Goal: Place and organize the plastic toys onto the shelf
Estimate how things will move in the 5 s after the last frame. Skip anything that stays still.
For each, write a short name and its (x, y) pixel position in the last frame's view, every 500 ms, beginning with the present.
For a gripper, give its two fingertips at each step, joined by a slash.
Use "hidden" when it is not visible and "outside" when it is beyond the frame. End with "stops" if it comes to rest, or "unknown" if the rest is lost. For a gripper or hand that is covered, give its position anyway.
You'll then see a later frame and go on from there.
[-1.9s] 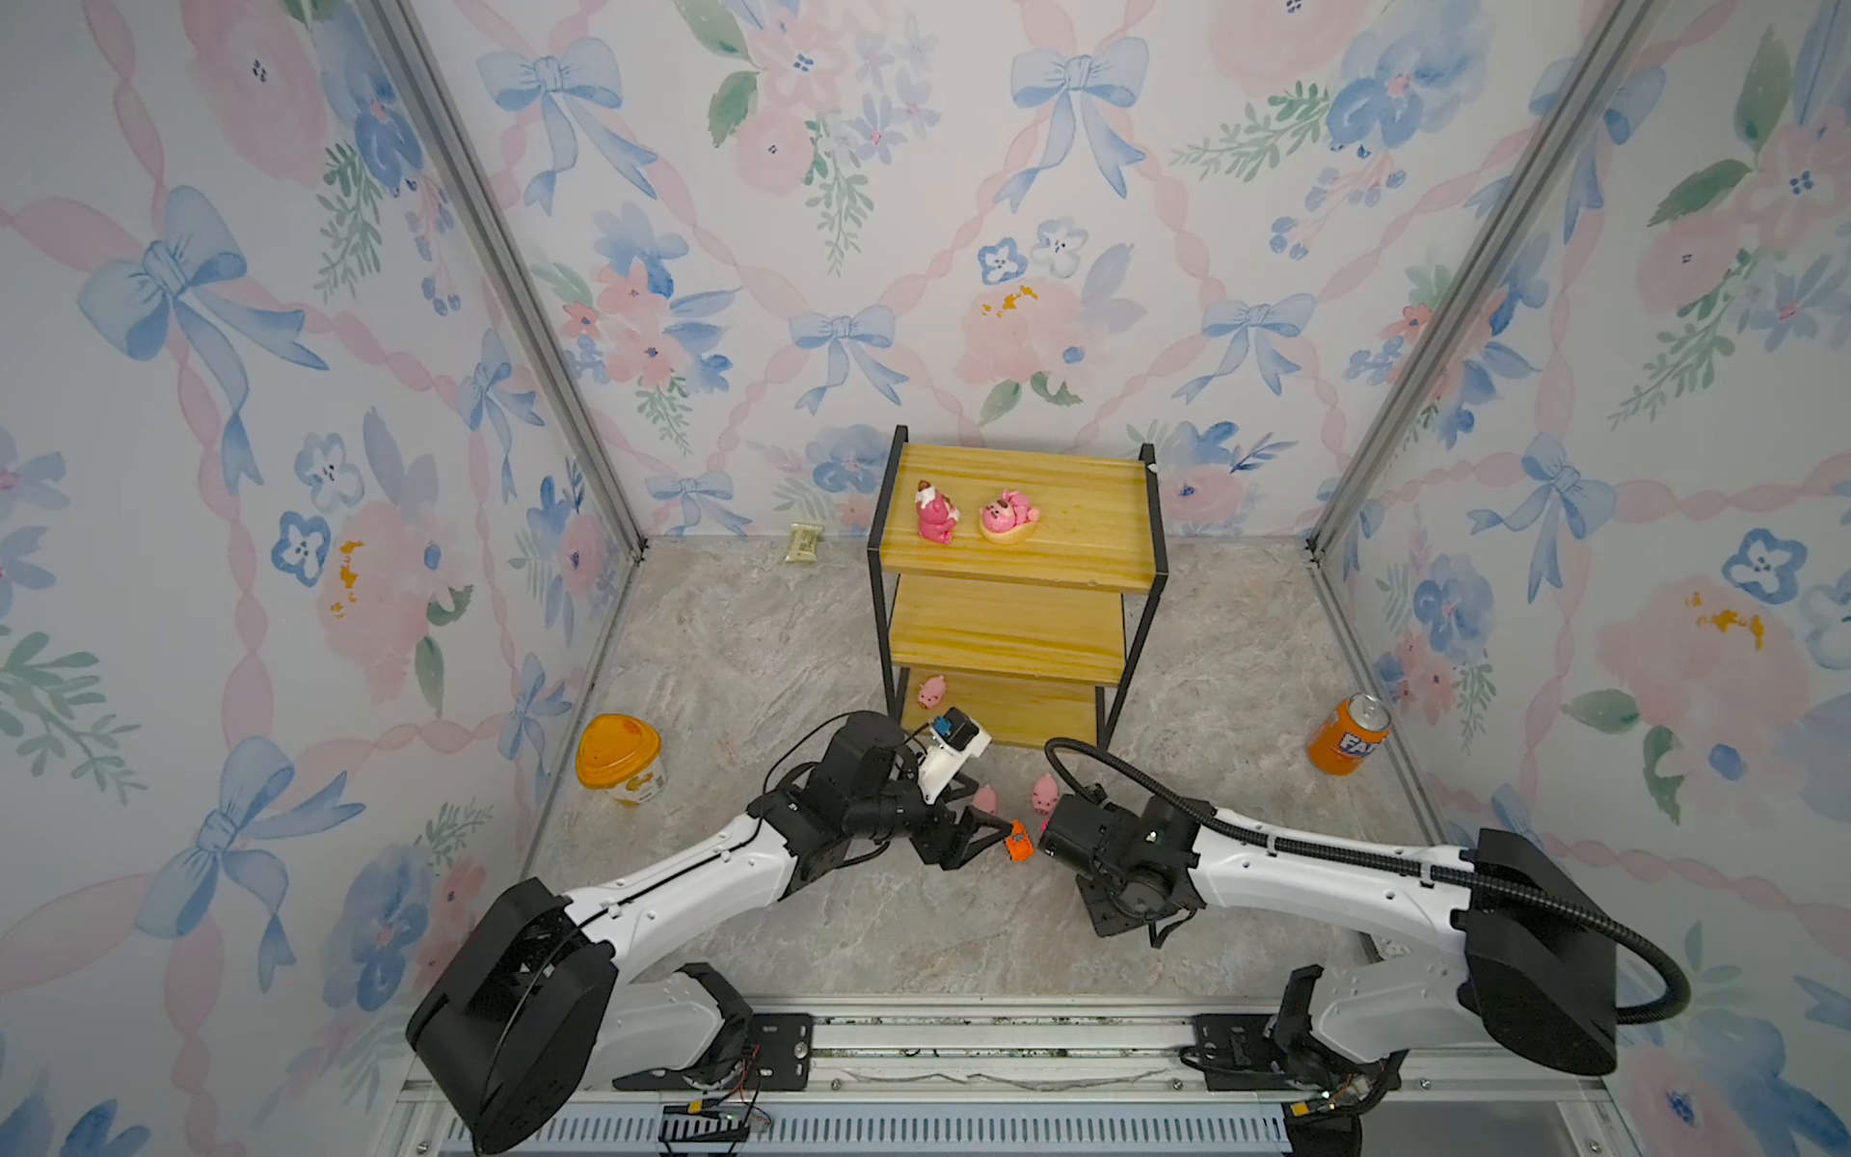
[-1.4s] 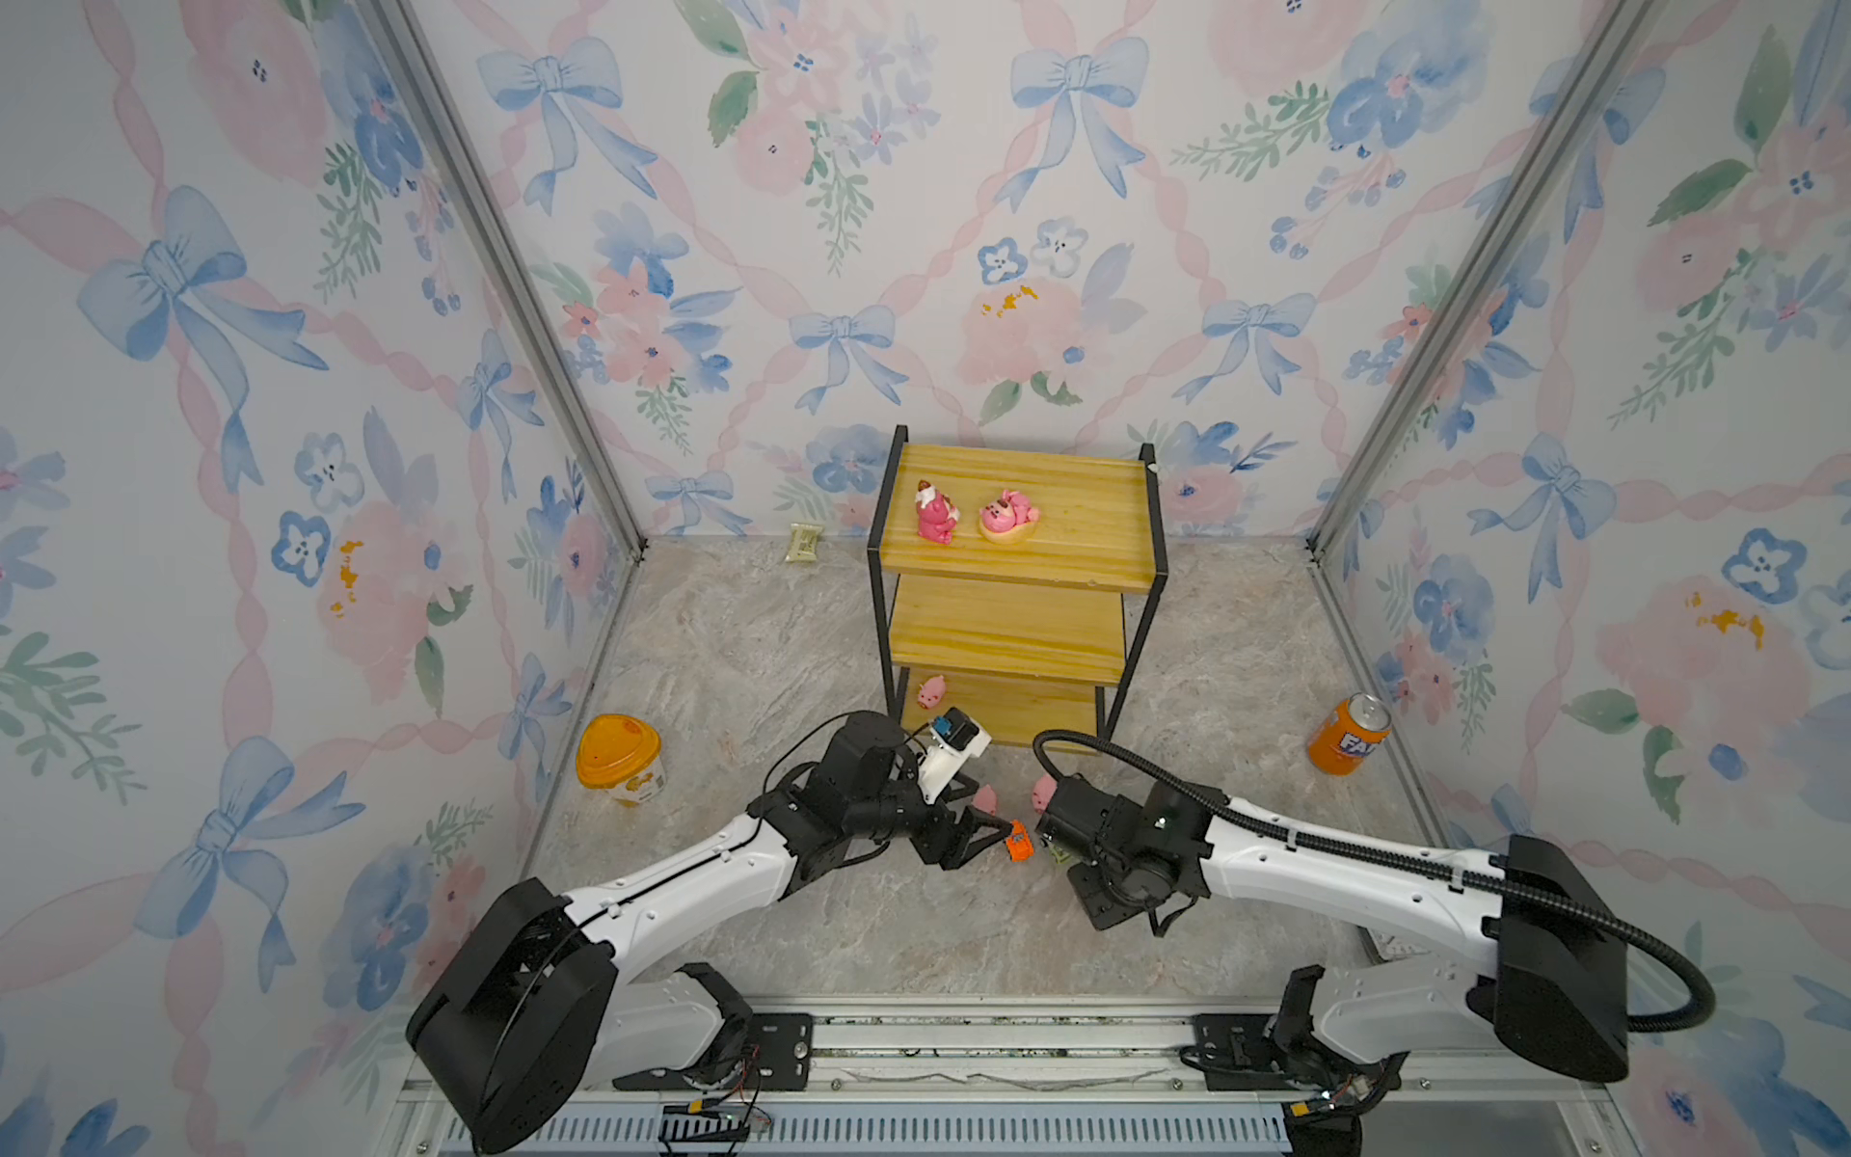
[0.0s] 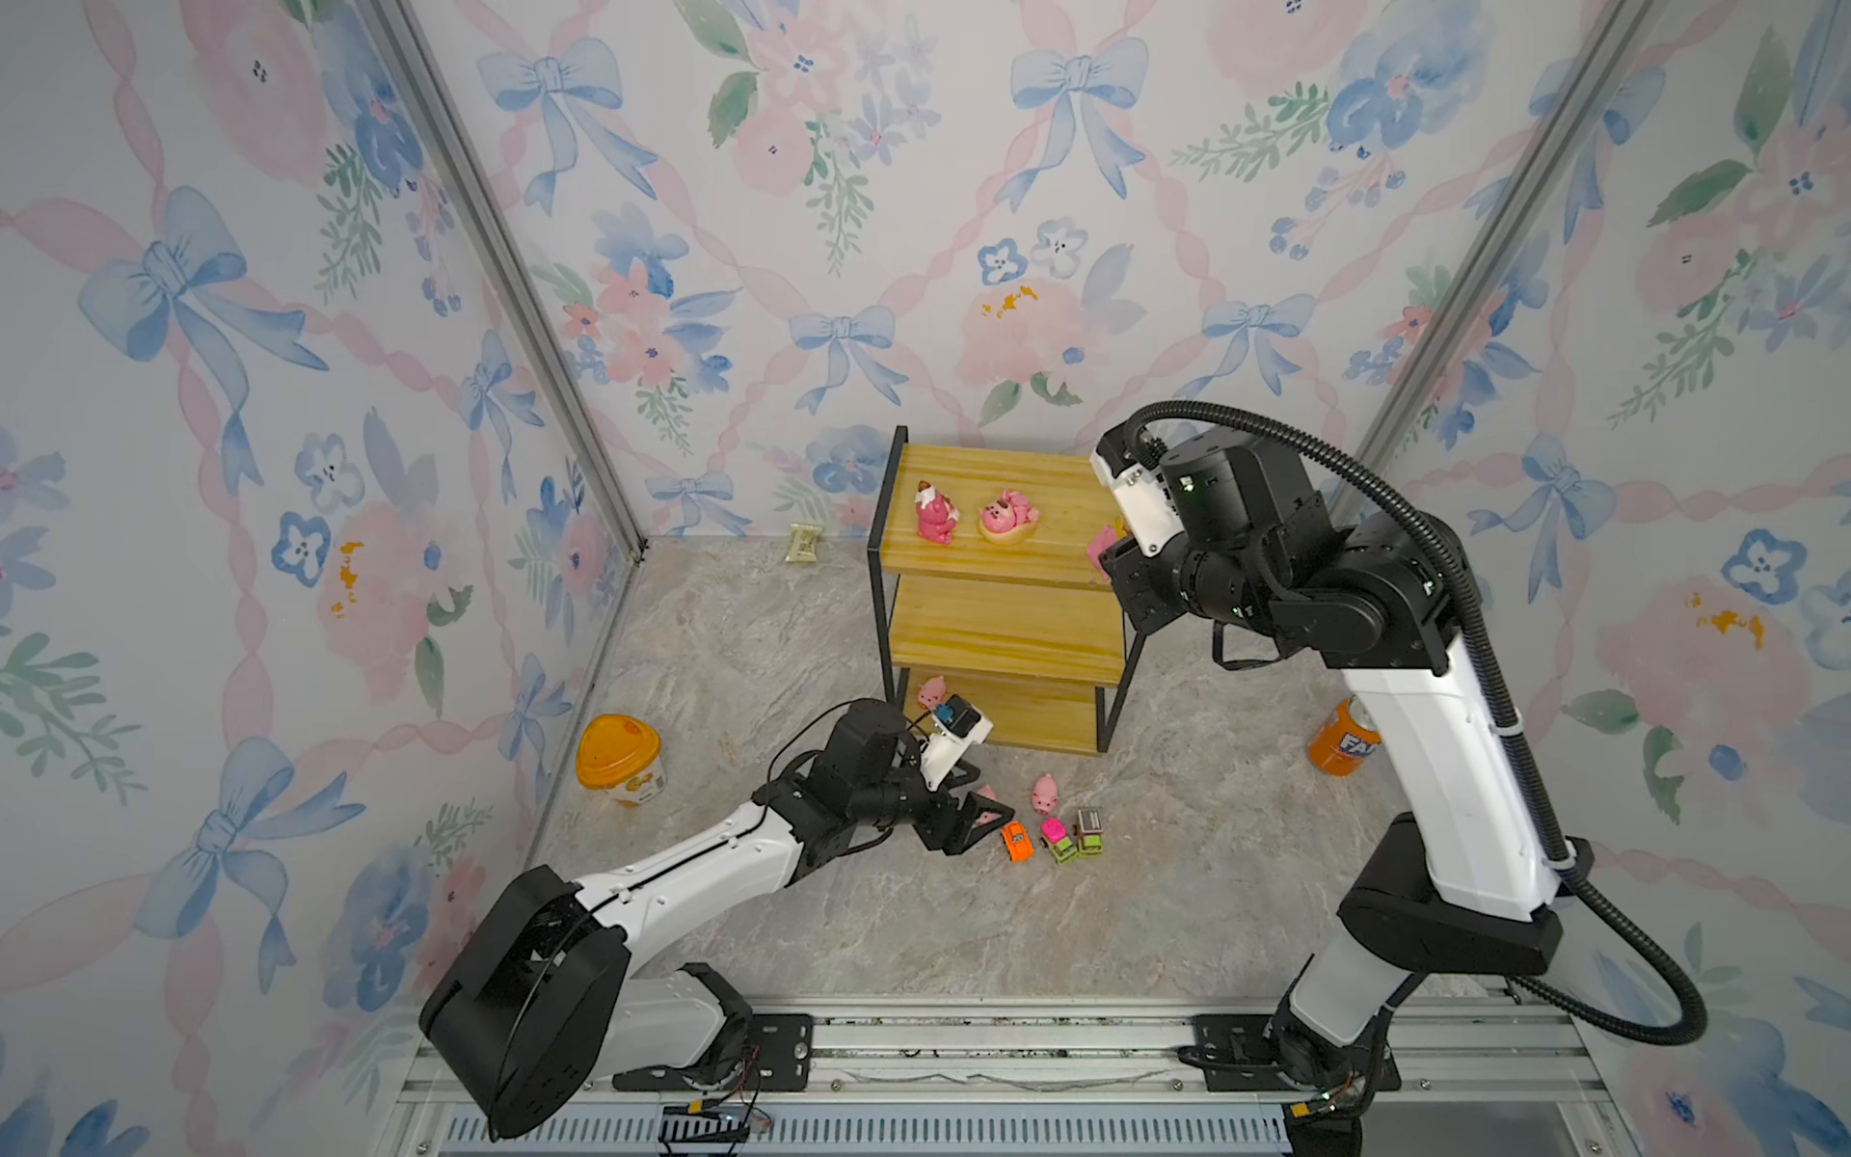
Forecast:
pink bear figurine: (1108, 544) (1105, 525) hidden hidden hidden hidden (1108, 524) (1105, 524) (1104, 517) stops
robot's right gripper: (1108, 559)/(1139, 540) (1100, 529)/(1128, 511) (1089, 522)/(1116, 505) (1085, 517)/(1112, 500) (1082, 513)/(1109, 496) (1106, 515)/(1133, 499) (1104, 529)/(1130, 512) stops

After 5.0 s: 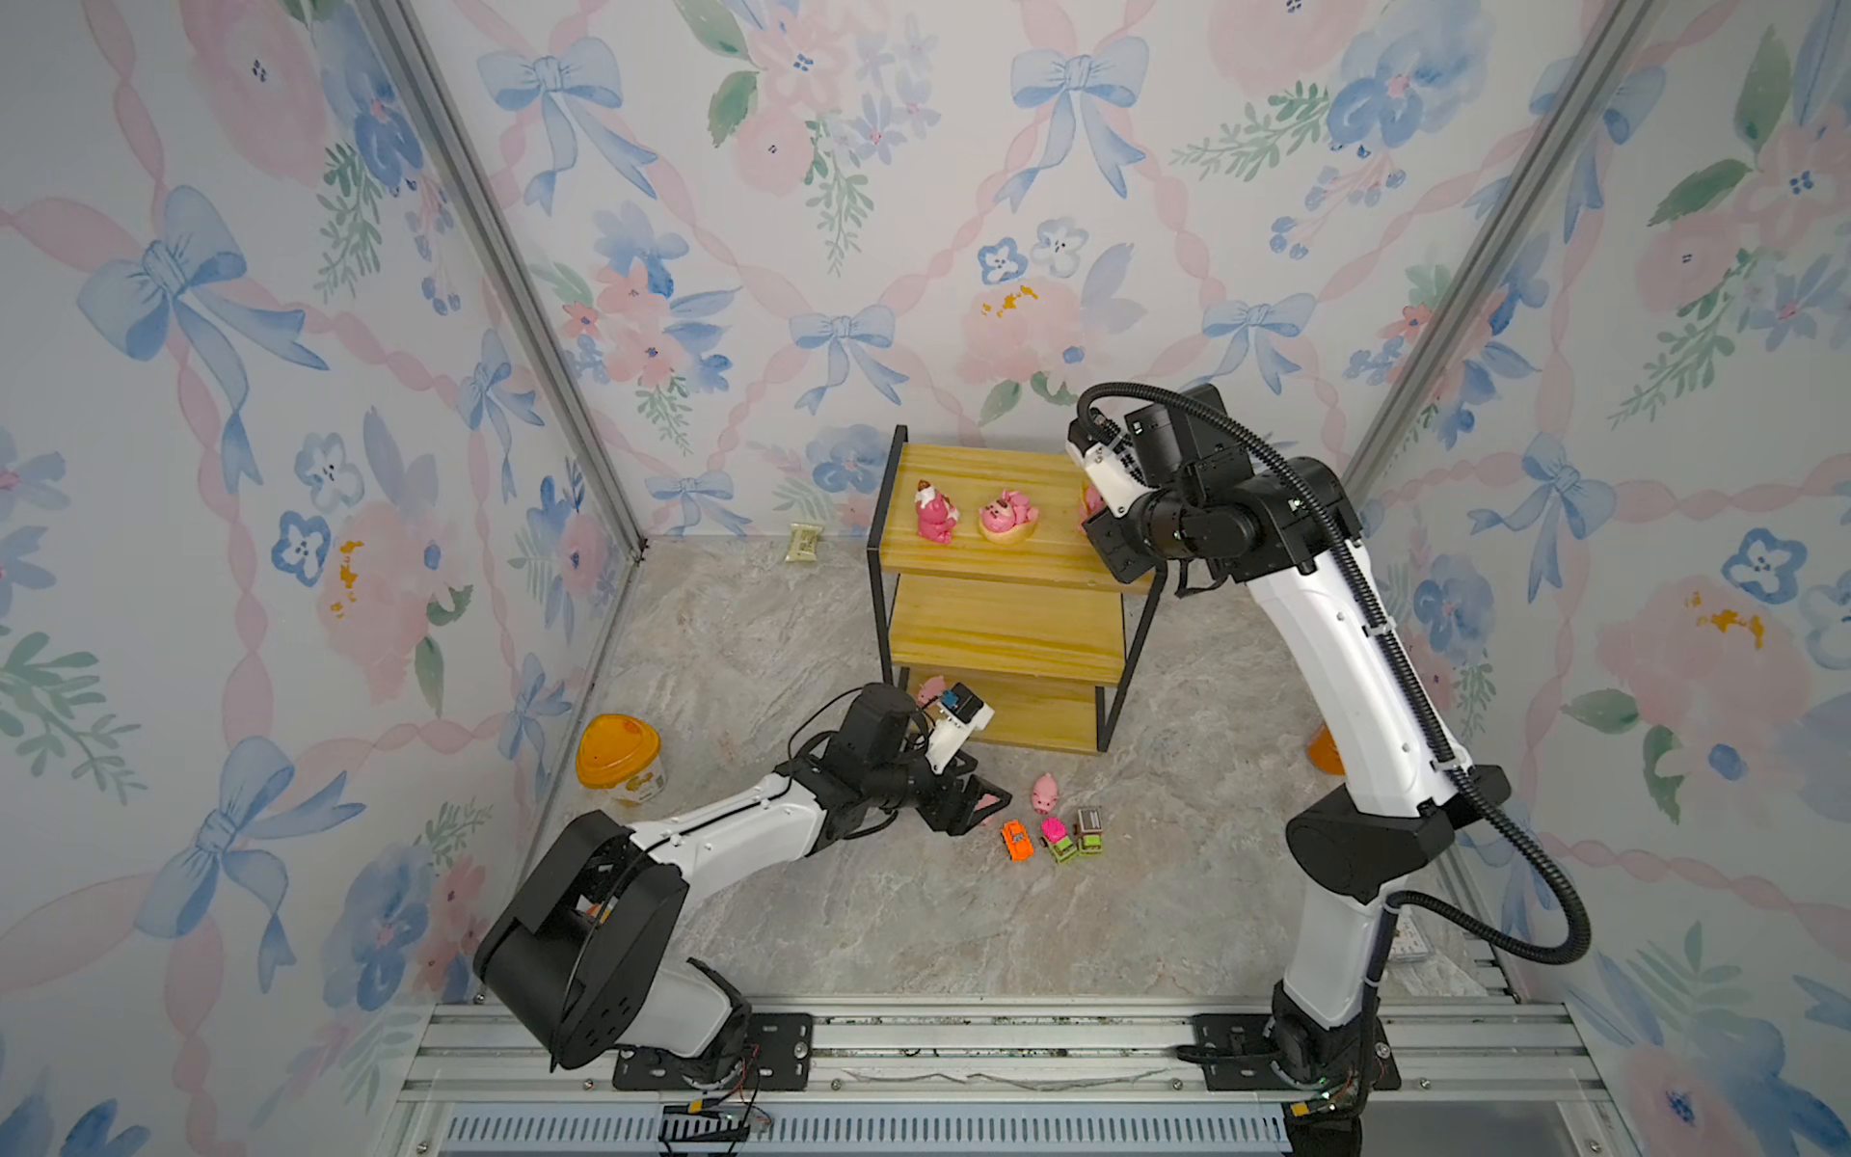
robot's left gripper: (976, 768)/(1007, 800) (977, 769)/(1007, 801) (977, 769)/(1007, 801) (975, 766)/(1006, 799) (965, 814)/(997, 849) (960, 819)/(995, 852) (960, 827)/(995, 859) (961, 825)/(996, 857) (961, 822)/(997, 853) (967, 819)/(1002, 851) (1032, 791)/(1059, 832)
robot's right gripper: (1095, 536)/(1130, 510) (1099, 530)/(1135, 504) (1112, 534)/(1159, 502) (1157, 624)/(1217, 592) (1098, 814)/(1153, 794) (1098, 846)/(1144, 839) (1088, 852)/(1124, 847) (1085, 839)/(1113, 837) (1073, 841)/(1098, 838) (1061, 837)/(1088, 833) (1134, 797)/(1166, 799)

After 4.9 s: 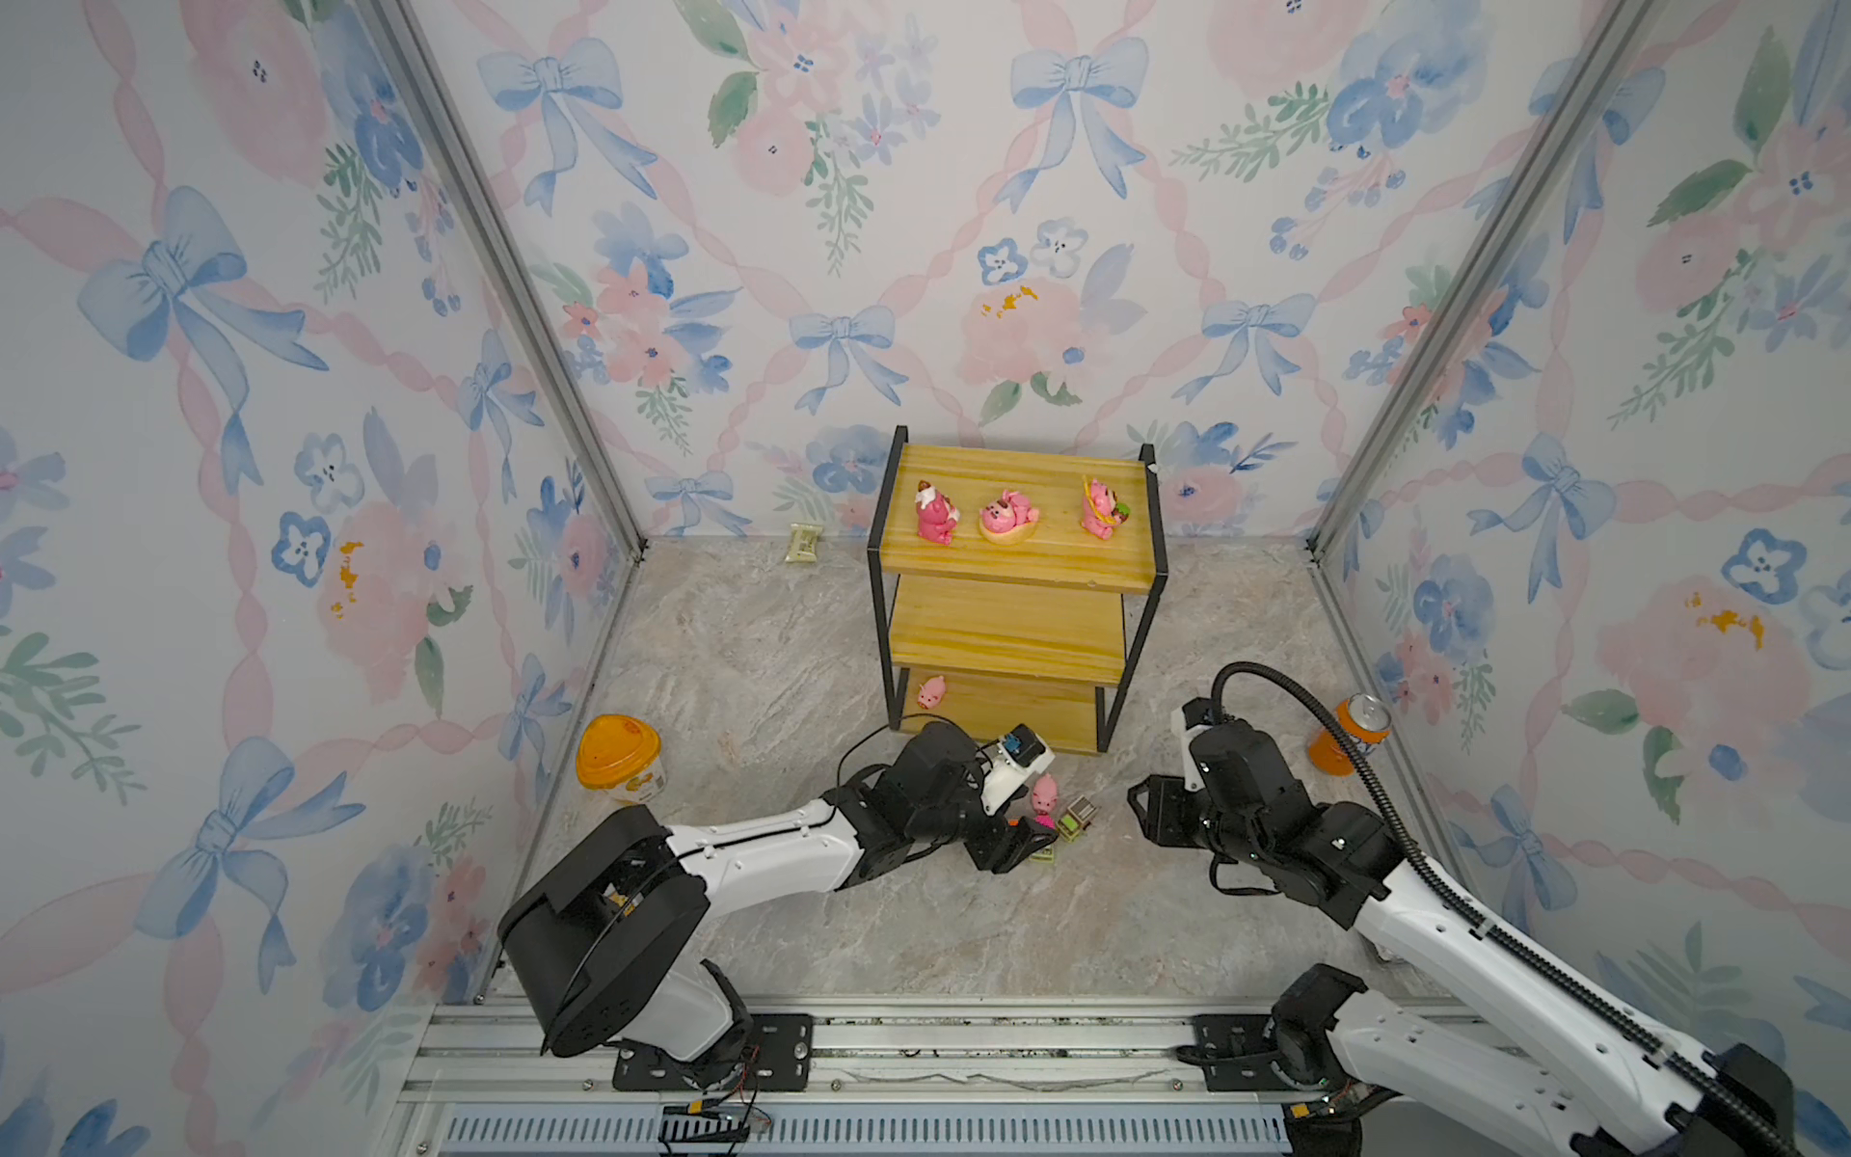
green and grey toy truck: (1076, 819) (1076, 819) (1076, 819) (1076, 819) (1076, 819) (1080, 817) (1083, 815) (1085, 814) (1087, 813) (1085, 786) (1080, 753)
robot's left gripper: (1026, 795)/(1054, 836) (1073, 805)/(1097, 845) (1085, 806)/(1108, 840) (1079, 802)/(1103, 836) (1073, 799)/(1097, 830) (1070, 803)/(1091, 829) (1065, 818)/(1084, 840) (1072, 812)/(1091, 834) (1077, 819)/(1089, 833) (1076, 817)/(1086, 828) (1069, 758)/(1080, 769)
robot's right gripper: (1129, 794)/(1161, 796) (1160, 805)/(1193, 812) (1171, 808)/(1205, 815) stops

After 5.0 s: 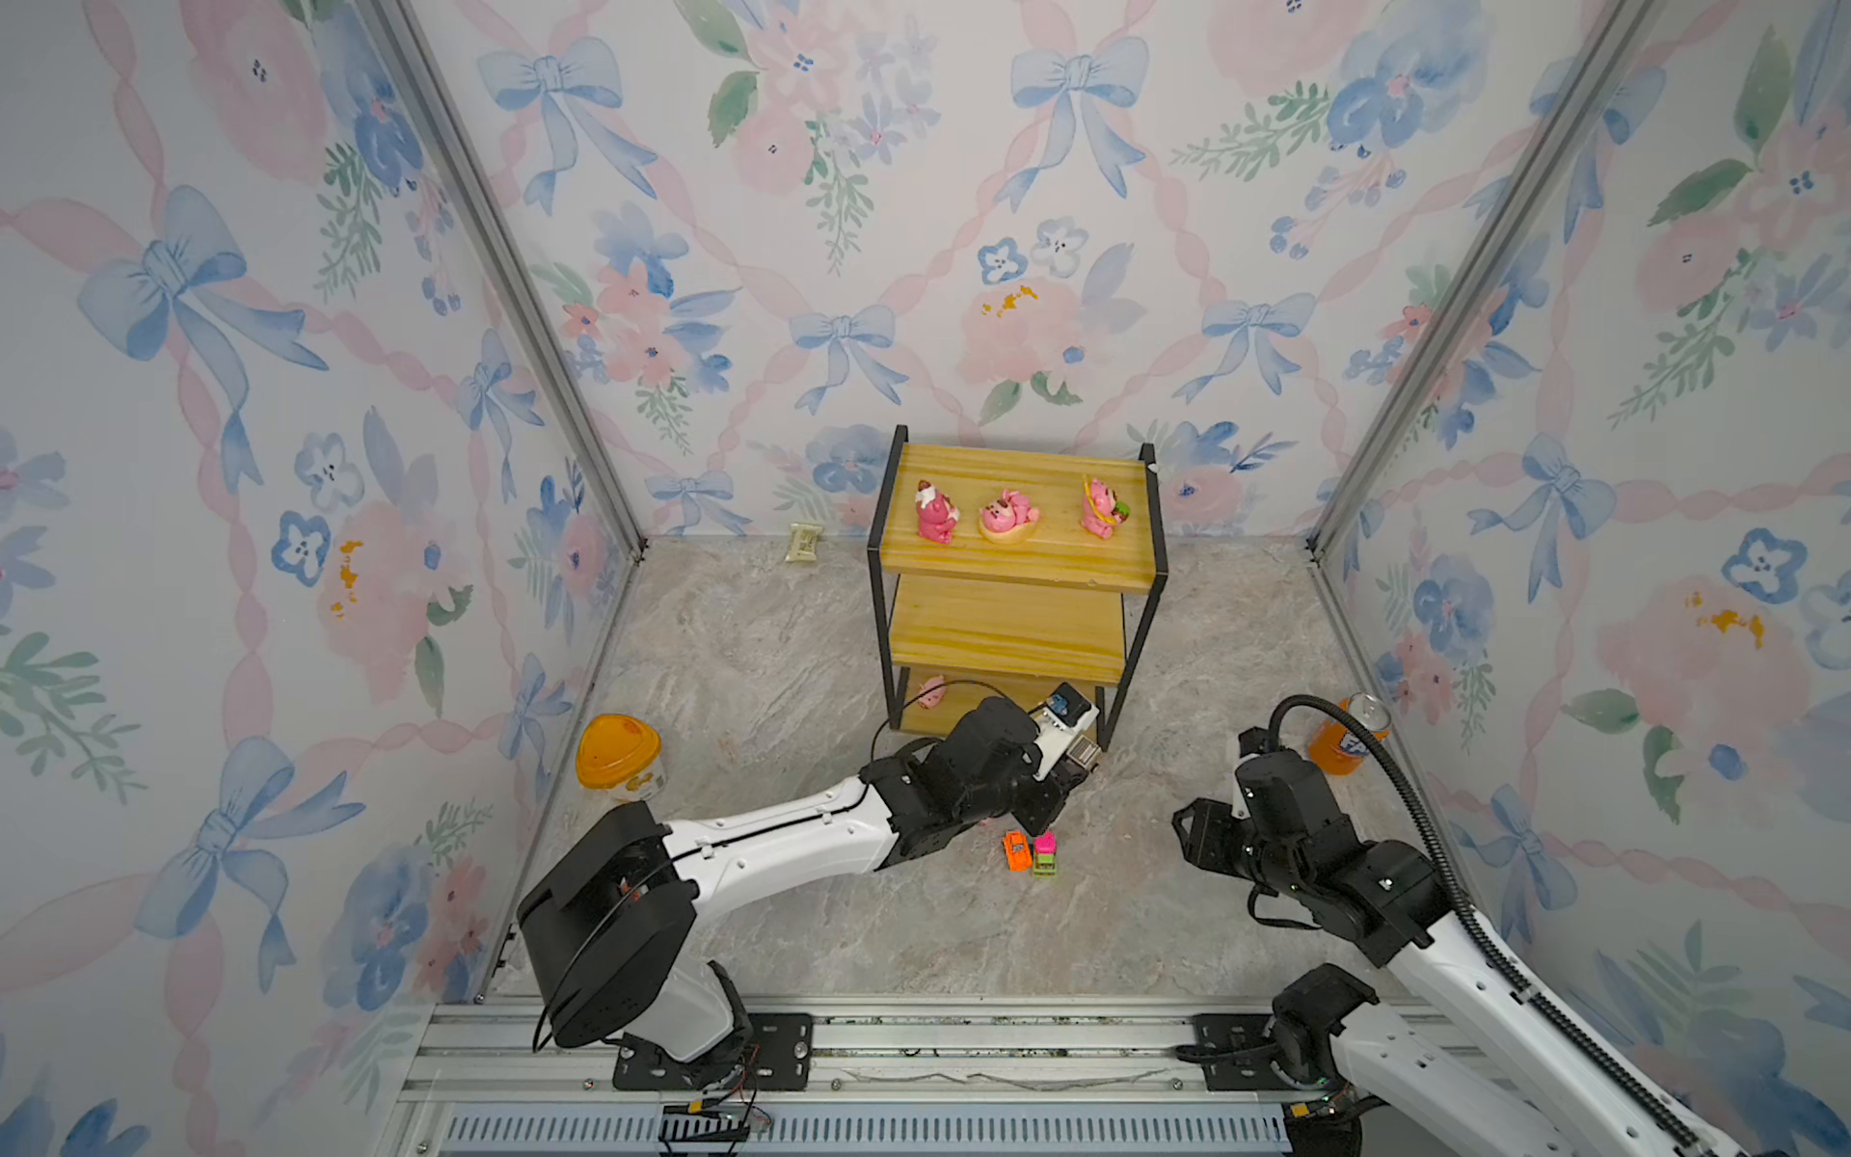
green and grey toy truck: (1082, 758) (1061, 680) (1067, 665) (1079, 658) (1091, 652) (1093, 651) hidden hidden hidden hidden hidden
robot's left gripper: (1070, 763)/(1081, 774) (1049, 682)/(1062, 692) (1054, 666)/(1067, 675) (1068, 654)/(1081, 663) (1077, 655)/(1089, 664) (1078, 655)/(1090, 664) (1076, 653)/(1088, 662) (1076, 649)/(1090, 657) (1075, 643)/(1090, 652) (1068, 645)/(1095, 659) (1060, 640)/(1091, 656)

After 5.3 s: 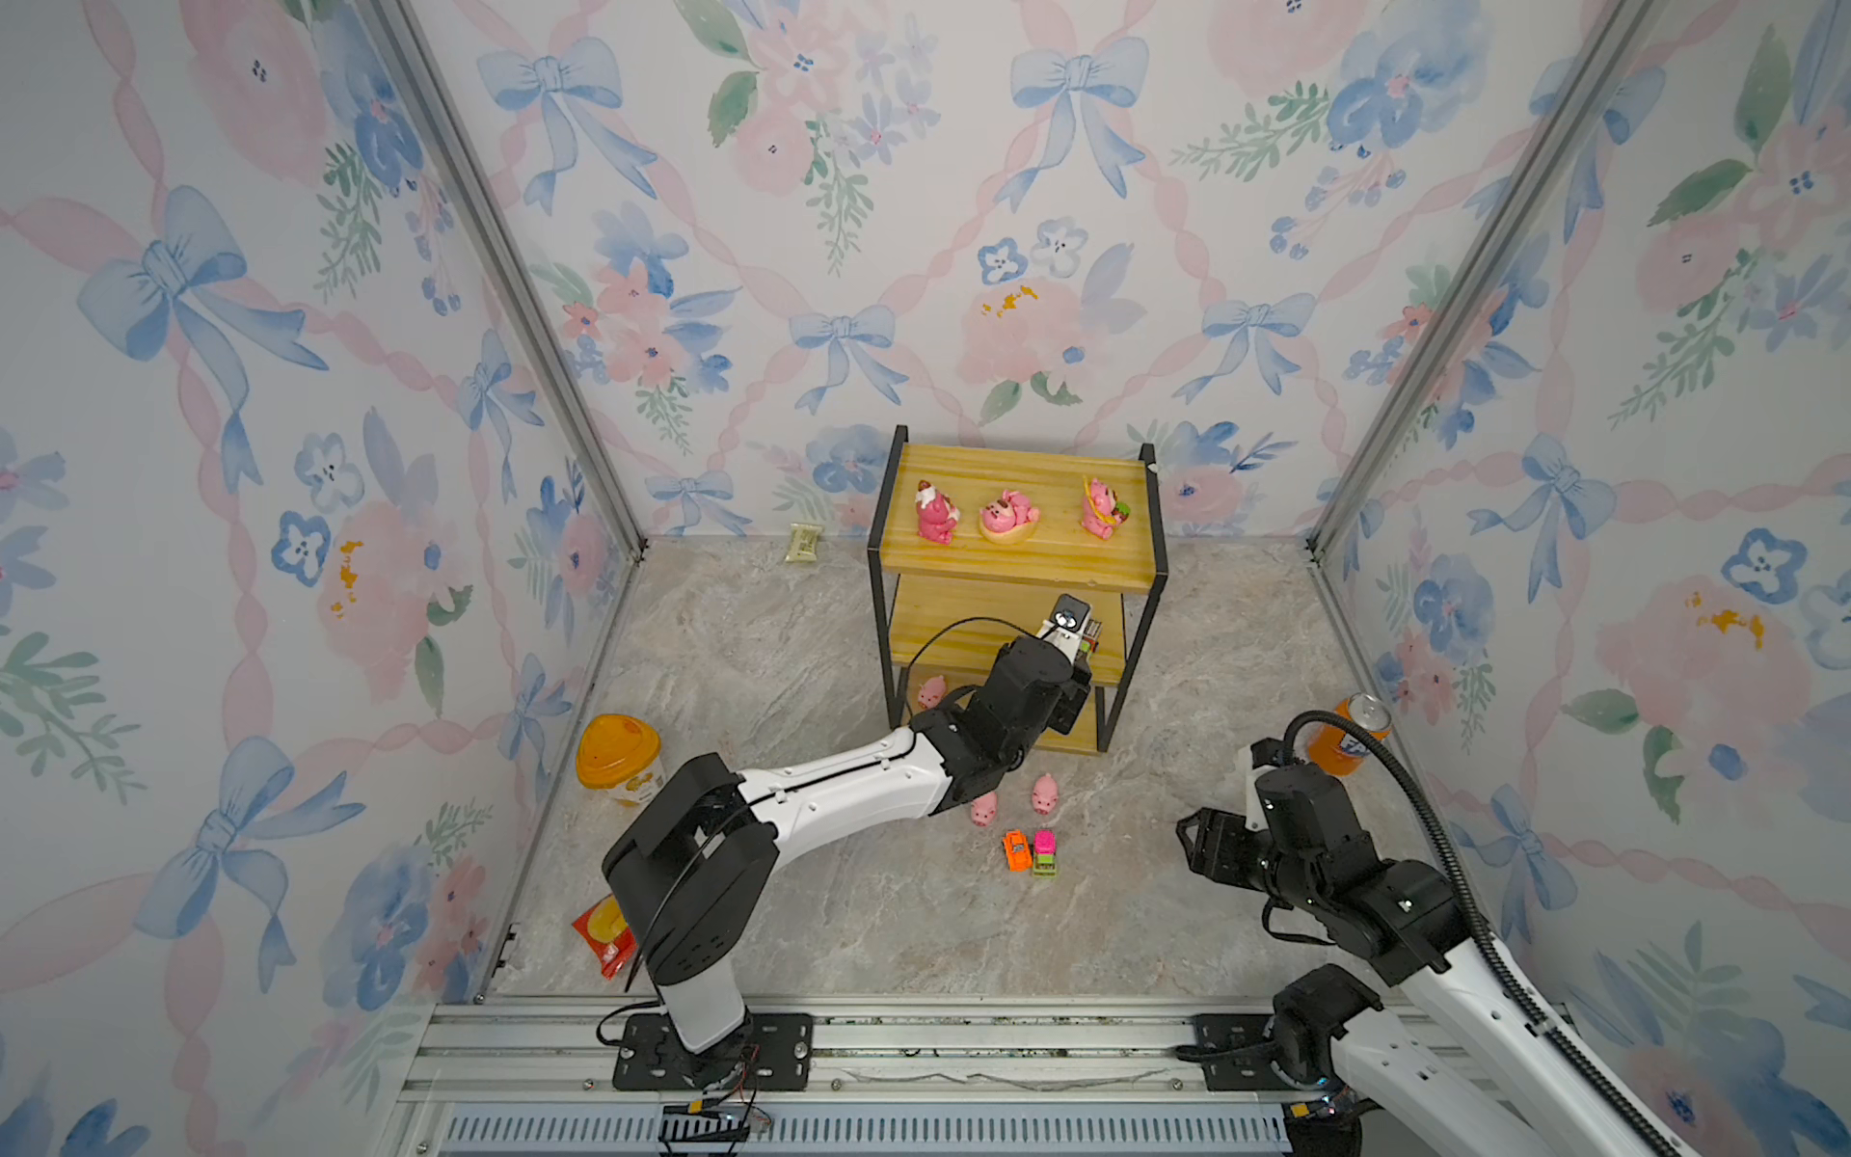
robot's left gripper: (1048, 640)/(1082, 657) (1030, 672)/(1062, 691) (1018, 814)/(1049, 839) (1027, 860)/(1068, 887) (1032, 858)/(1073, 879) (1035, 863)/(1063, 877) (1042, 865)/(1057, 874) (1035, 863)/(1059, 879) (1037, 850)/(1075, 869) (1053, 837)/(1091, 854) (1044, 852)/(1081, 868)

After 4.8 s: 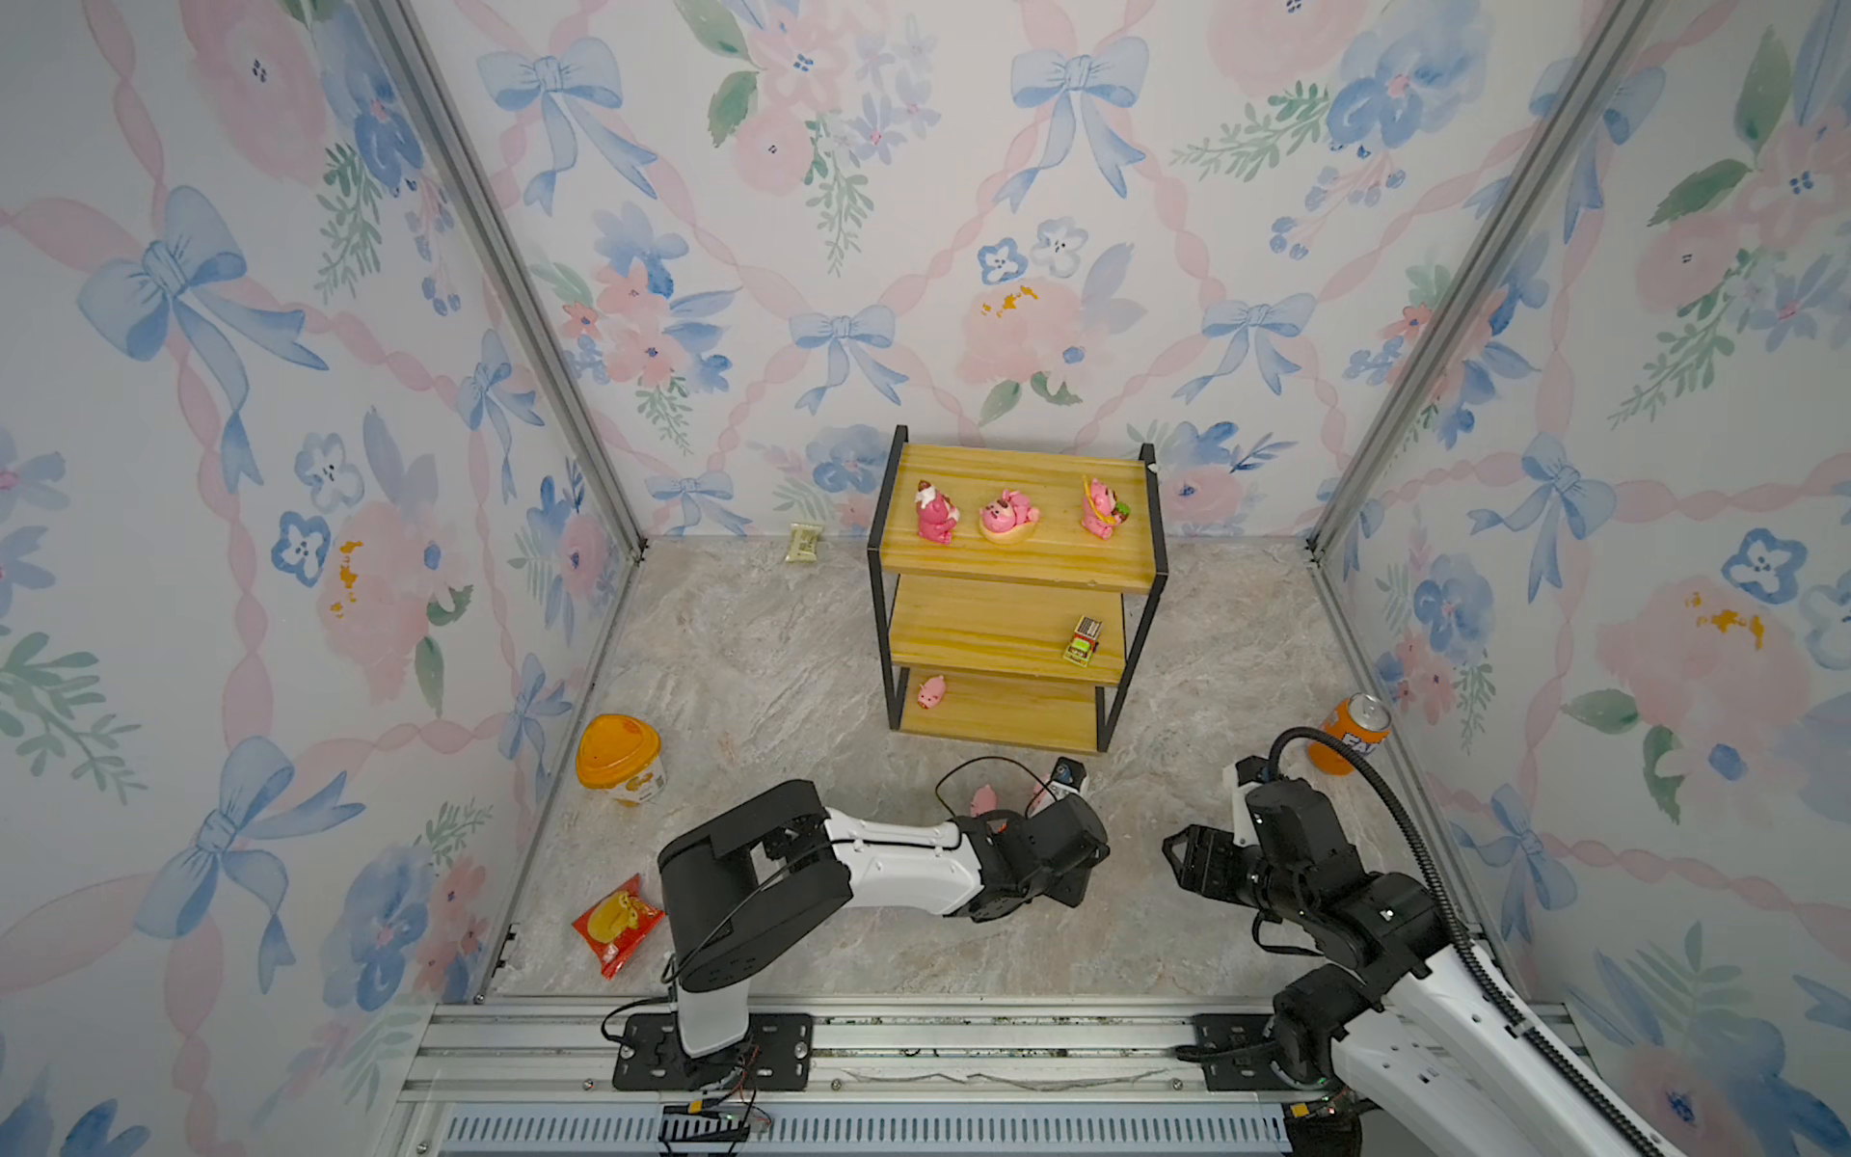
pink and green toy truck: hidden hidden hidden hidden hidden (1076, 775) (992, 659) hidden hidden hidden hidden
robot's left gripper: (1051, 845)/(1089, 861) (1036, 852)/(1074, 867) (1037, 854)/(1070, 868) (1051, 858)/(1073, 869) (1053, 858)/(1070, 867) (1055, 790)/(1075, 801) (975, 670)/(996, 678) (986, 649)/(1006, 656) (1000, 639)/(1019, 646) stops

